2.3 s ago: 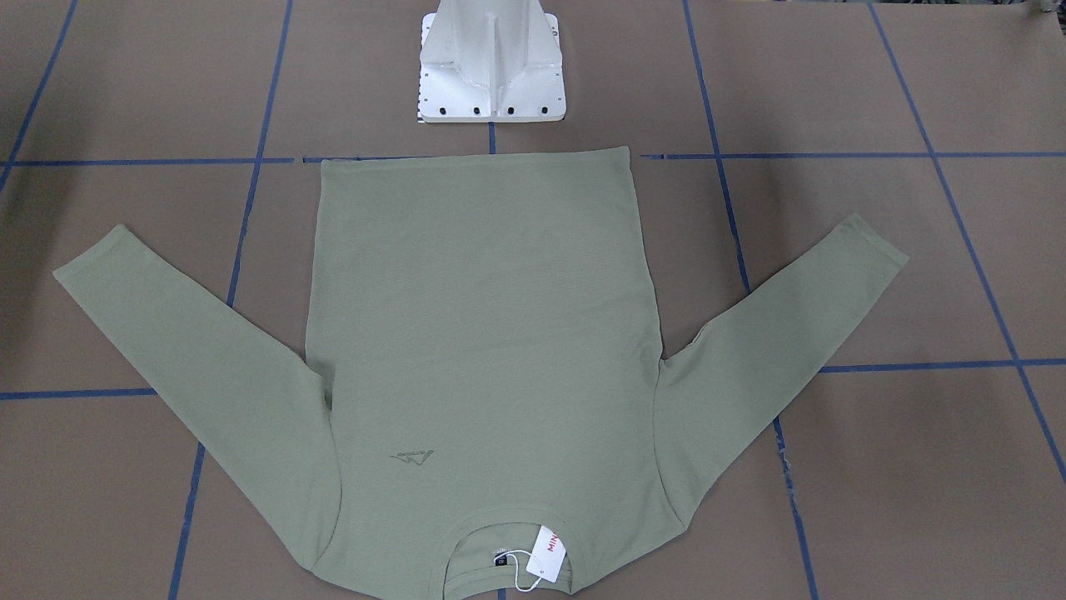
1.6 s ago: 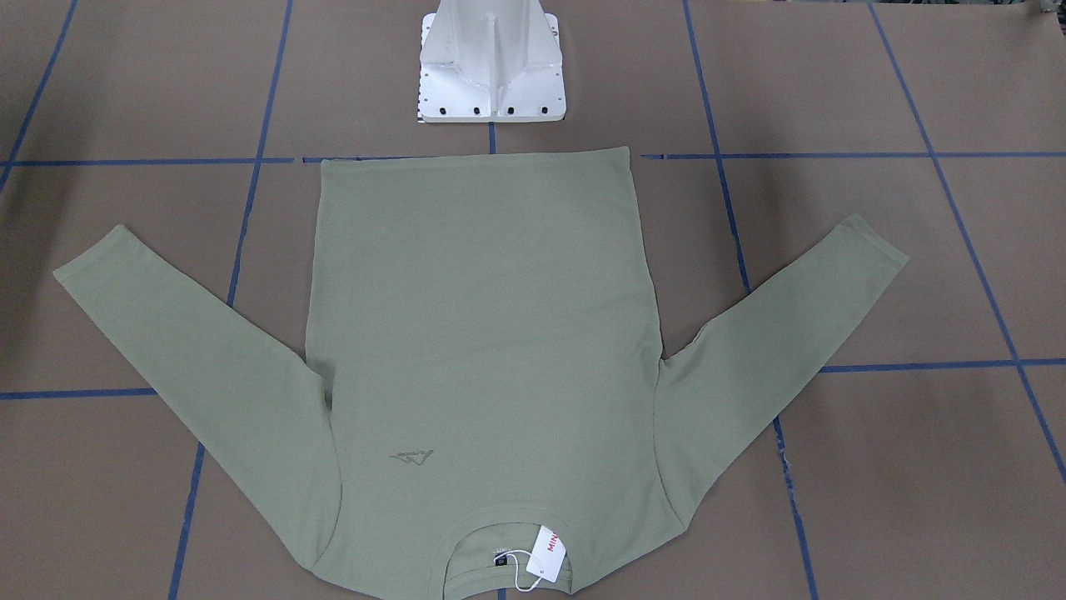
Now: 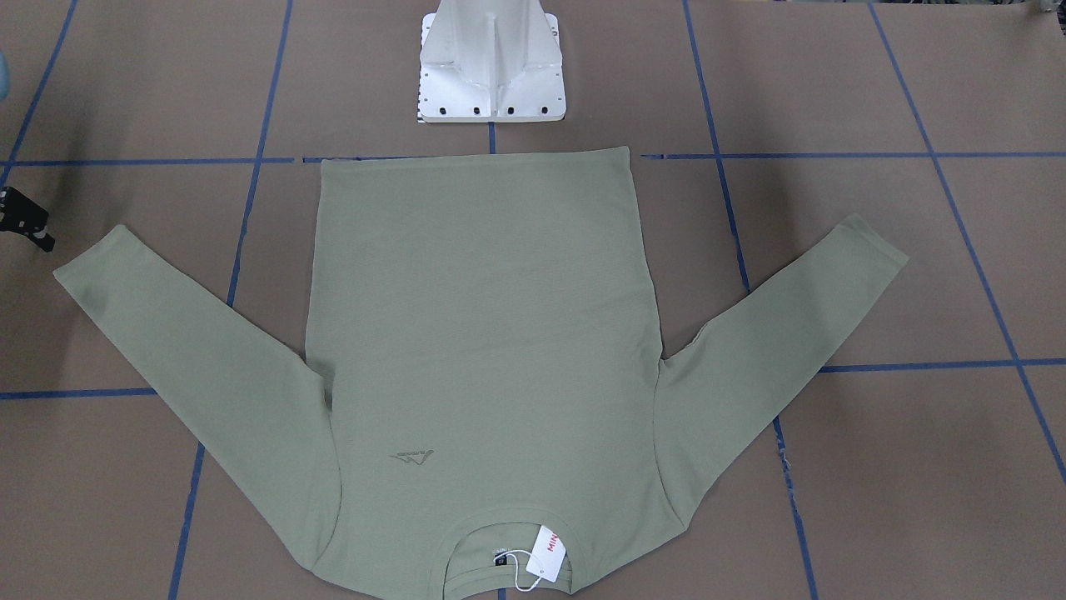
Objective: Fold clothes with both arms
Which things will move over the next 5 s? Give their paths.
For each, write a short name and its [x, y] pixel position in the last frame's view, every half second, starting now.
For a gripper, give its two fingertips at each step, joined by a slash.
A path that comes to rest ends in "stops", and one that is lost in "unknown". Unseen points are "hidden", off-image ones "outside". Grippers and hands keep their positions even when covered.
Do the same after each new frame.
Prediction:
green long-sleeve shirt: [481, 377] [481, 377] [481, 377] [481, 377] [481, 377] [481, 377] [481, 377] [488, 379] [495, 381] [502, 383] [513, 383]
robot's right gripper: [52, 249]/outside [116, 254]/[58, 260] [121, 250]/[64, 254] [117, 250]/[60, 253] [114, 252]/[68, 254] [109, 252]/[87, 254] [105, 247]/[104, 247] [104, 249]/[103, 249] [174, 299]/[173, 299] [330, 352]/[329, 352] [511, 360]/[510, 360]

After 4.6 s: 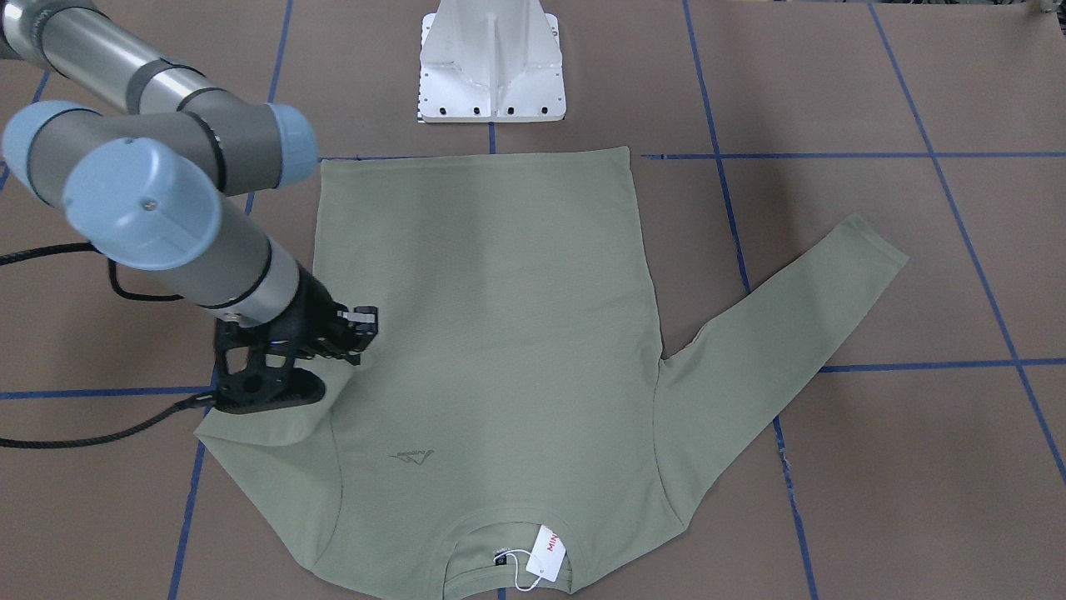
green long-sleeve shirt: [503, 383] [514, 382] [525, 382] stops
robot's left gripper: outside outside outside outside outside outside outside outside/[1053, 256] [986, 250]/[940, 248] [902, 241]/[861, 246] [901, 236]/[858, 244]
robot's right gripper: [355, 357]/[354, 357] [526, 359]/[525, 360] [603, 332]/[601, 332] [644, 300]/[643, 300] [634, 306]/[632, 307] [666, 281]/[647, 289] [689, 265]/[629, 287] [618, 277]/[552, 286] [434, 282]/[362, 283] [239, 273]/[160, 281] [136, 267]/[53, 279]

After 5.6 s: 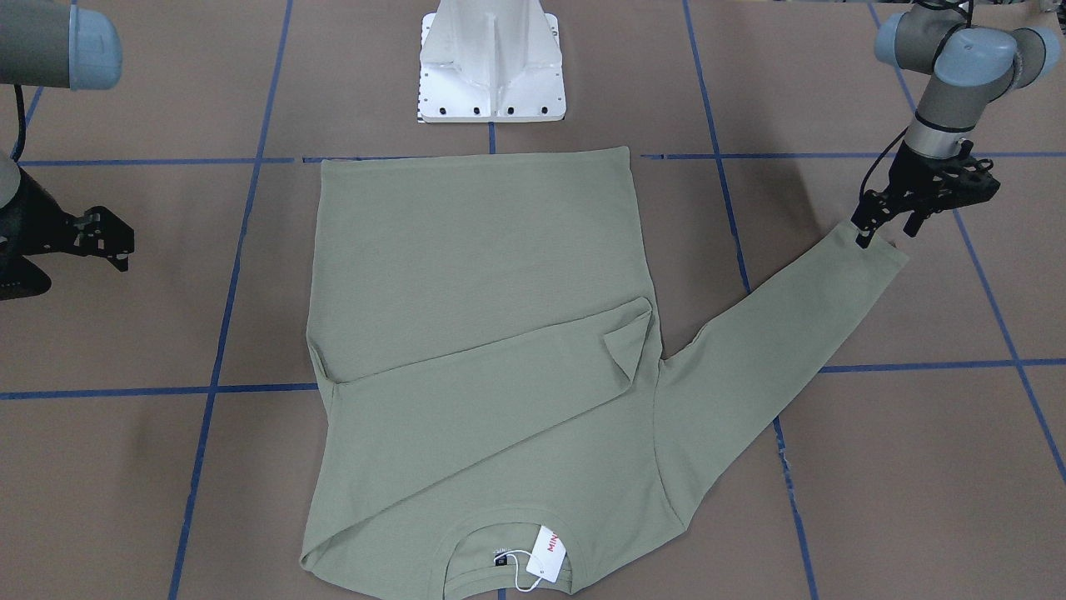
green long-sleeve shirt: [526, 378] [526, 378] [526, 378] [526, 378] [526, 378] [526, 378] [521, 380] [515, 382] [506, 382] [493, 381] [485, 380]
robot's left gripper: [905, 237]/[860, 246] [904, 236]/[859, 246] [901, 237]/[857, 247] [894, 240]/[859, 248] [883, 244]/[864, 249] [870, 245]/[867, 246] [842, 234]/[840, 234] [786, 273]/[784, 273] [746, 340]/[744, 341] [542, 334]/[538, 335] [395, 274]/[392, 274]
robot's right gripper: [124, 266]/[41, 277] [123, 266]/[40, 277] [122, 265]/[39, 276] [120, 264]/[36, 275] [117, 264]/[33, 275] [114, 265]/[30, 276] [100, 263]/[15, 274] [47, 253]/outside [23, 247]/outside stops

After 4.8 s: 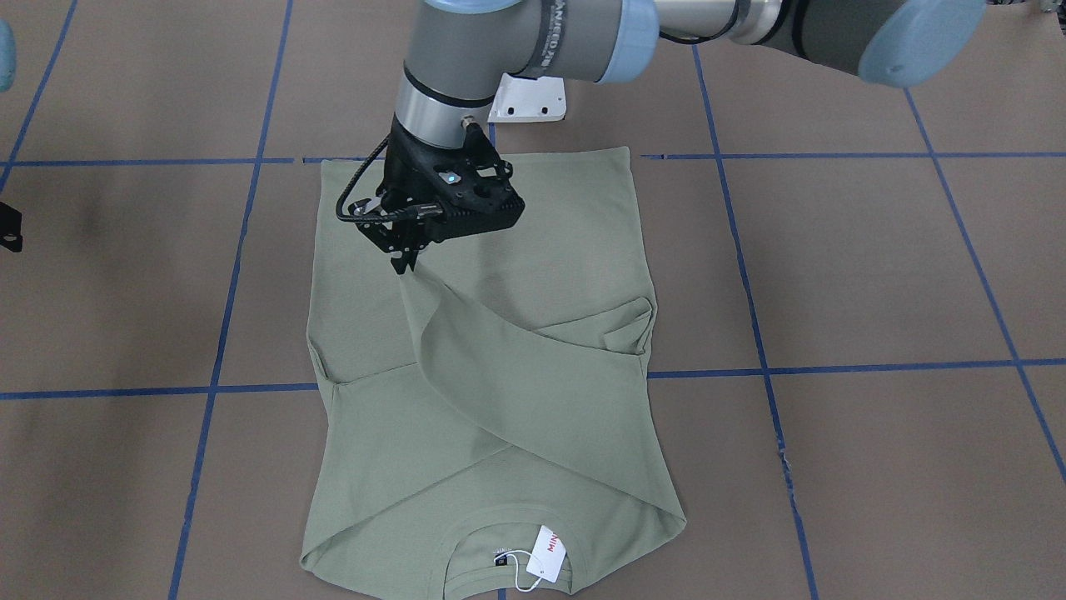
robot's left gripper: [406, 269]/[403, 270] [387, 288]/[384, 289] [333, 236]/[311, 241] [397, 233]/[339, 240] [520, 199]/[461, 198] [638, 177]/[581, 176] [695, 162]/[640, 159] [702, 155]/[647, 150] stops
robot's right gripper: [18, 245]/outside [21, 247]/outside [28, 256]/outside [40, 259]/outside [99, 264]/[27, 275] [190, 238]/[127, 243] [306, 190]/[250, 189] [346, 172]/[294, 171] [354, 173]/[305, 173] [344, 176]/[320, 175] [335, 175]/[332, 175]

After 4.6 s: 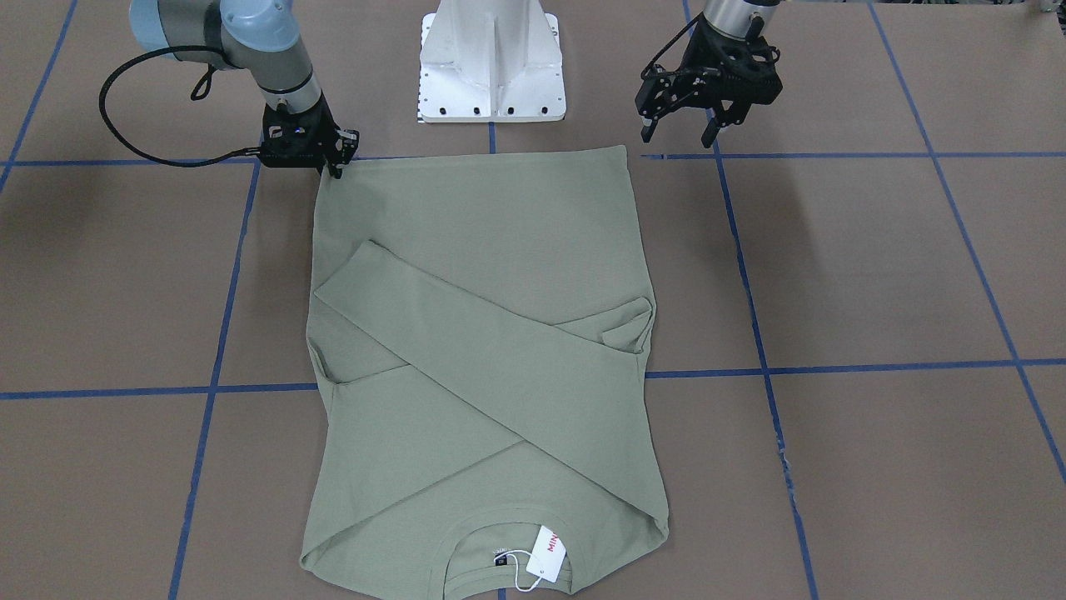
green long-sleeve shirt: [483, 380] [483, 380] [483, 380] [483, 380] [483, 380] [483, 378] [482, 366] [482, 353] [480, 340] [479, 328] [478, 316]
robot's left gripper: [702, 147]/[646, 141] [701, 150]/[646, 145] [673, 144]/[622, 146] [636, 148]/[590, 154] [634, 157]/[590, 163] [624, 161]/[601, 164] [611, 158]/[608, 159] [620, 129]/[617, 130] [619, 76]/[616, 76] [618, 72]/[615, 73] [658, 124]/[655, 124]
robot's right gripper: [342, 176]/[323, 176] [335, 174]/[333, 174] [340, 163]/[338, 164] [344, 160]/[342, 160] [344, 161]/[342, 161] [343, 161]/[341, 161] [340, 161]/[338, 161] [323, 140]/[321, 140] [315, 81]/[313, 81] [308, 95]/[306, 95] [295, 176]/[293, 176]

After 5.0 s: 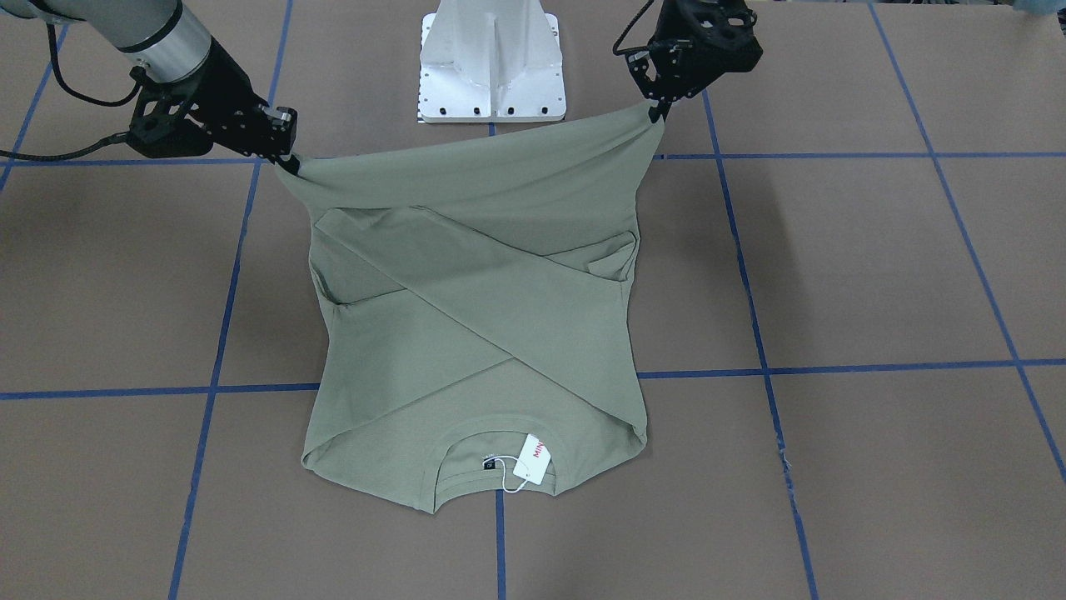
green long-sleeve shirt: [478, 315] [478, 346] [478, 369] stops
robot's left gripper: [657, 123]/[655, 123] [668, 217]/[665, 217] [673, 317]/[670, 318] [673, 380]/[671, 381] [676, 403]/[673, 404] [673, 406]/[670, 406] [673, 406]/[671, 406] [689, 401]/[655, 408] [698, 383]/[639, 393] [702, 358]/[641, 367] [705, 354]/[644, 363]
robot's right gripper: [296, 173]/[293, 173] [292, 312]/[289, 312] [292, 402]/[289, 401] [297, 414]/[295, 413] [299, 414]/[296, 413] [296, 420]/[293, 419] [294, 423]/[292, 422] [311, 425]/[279, 418] [335, 376]/[279, 367] [337, 288]/[284, 285] [347, 277]/[299, 275]

